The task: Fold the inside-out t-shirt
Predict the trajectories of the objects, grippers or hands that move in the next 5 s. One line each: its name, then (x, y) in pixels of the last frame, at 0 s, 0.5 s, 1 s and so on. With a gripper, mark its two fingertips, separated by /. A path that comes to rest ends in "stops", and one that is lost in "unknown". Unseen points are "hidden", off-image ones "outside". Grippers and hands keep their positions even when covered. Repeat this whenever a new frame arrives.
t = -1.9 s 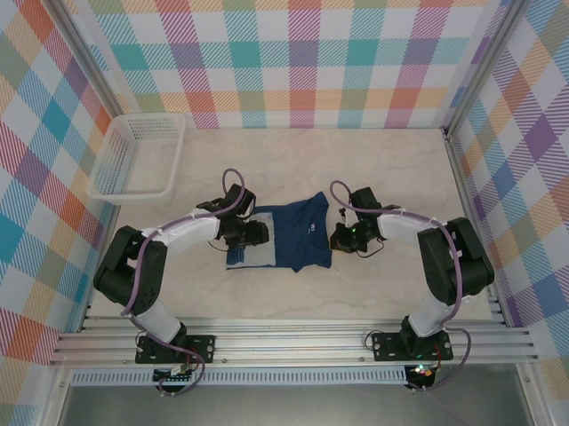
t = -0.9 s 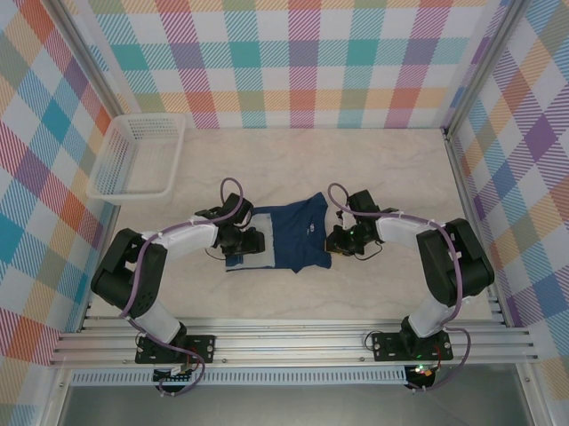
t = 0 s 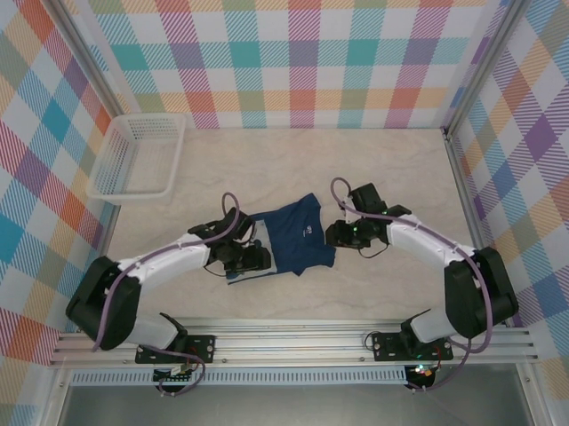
navy t-shirt with Mickey print: (279, 241) (279, 241) (287, 241) (291, 251) (291, 251) (291, 251) (290, 245) (290, 233) (289, 213) (289, 195) (291, 215)
robot's left gripper: (247, 267)/(265, 264) (236, 226)/(254, 220) (249, 260)/(266, 256) (251, 230)/(271, 226) (258, 209)/(277, 207) (268, 212)/(279, 211) (276, 214)/(278, 214) (277, 208)/(277, 208) (270, 143)/(271, 143) (268, 204)/(269, 204) (271, 217)/(272, 217)
robot's right gripper: (327, 241)/(338, 242) (293, 251)/(303, 252) (303, 224)/(314, 225) (313, 203)/(329, 203) (316, 214)/(336, 217) (310, 218)/(325, 219) (311, 219)/(318, 220) (310, 211)/(312, 212) (306, 144)/(308, 144) (308, 204)/(309, 204) (307, 213)/(309, 212)

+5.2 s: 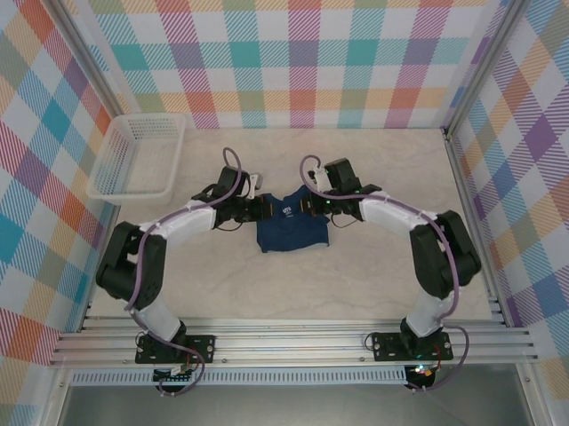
navy t-shirt with Mickey print: (293, 223) (293, 225) (293, 225) (294, 225) (294, 225) (294, 225) (294, 221) (310, 207) (376, 160) (386, 162) (386, 162)
robot's left gripper: (268, 211)/(269, 211) (256, 217)/(267, 215) (252, 216)/(269, 213) (268, 234)/(282, 232) (252, 219)/(270, 215) (258, 238)/(274, 231) (263, 240)/(277, 232) (248, 234)/(266, 229) (236, 231)/(256, 227) (234, 230)/(254, 227) (190, 223)/(222, 214)
robot's right gripper: (303, 205)/(305, 205) (308, 210)/(316, 209) (307, 201)/(318, 200) (307, 218)/(314, 219) (319, 204)/(334, 206) (314, 219)/(329, 224) (302, 222)/(310, 225) (324, 205)/(326, 205) (393, 152)/(395, 152) (402, 152)/(418, 148) (389, 181)/(419, 186)

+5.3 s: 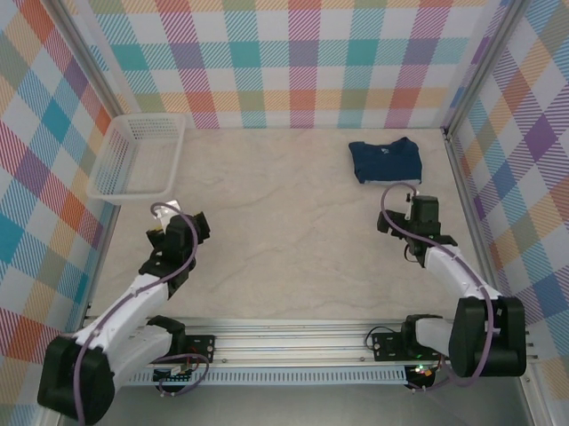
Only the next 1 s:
robot's left gripper: (161, 227)/(193, 216) (172, 217)/(203, 212) (180, 211)/(209, 208)
robot's right gripper: (386, 217)/(416, 224) (384, 205)/(414, 209) (380, 204)/(410, 207)

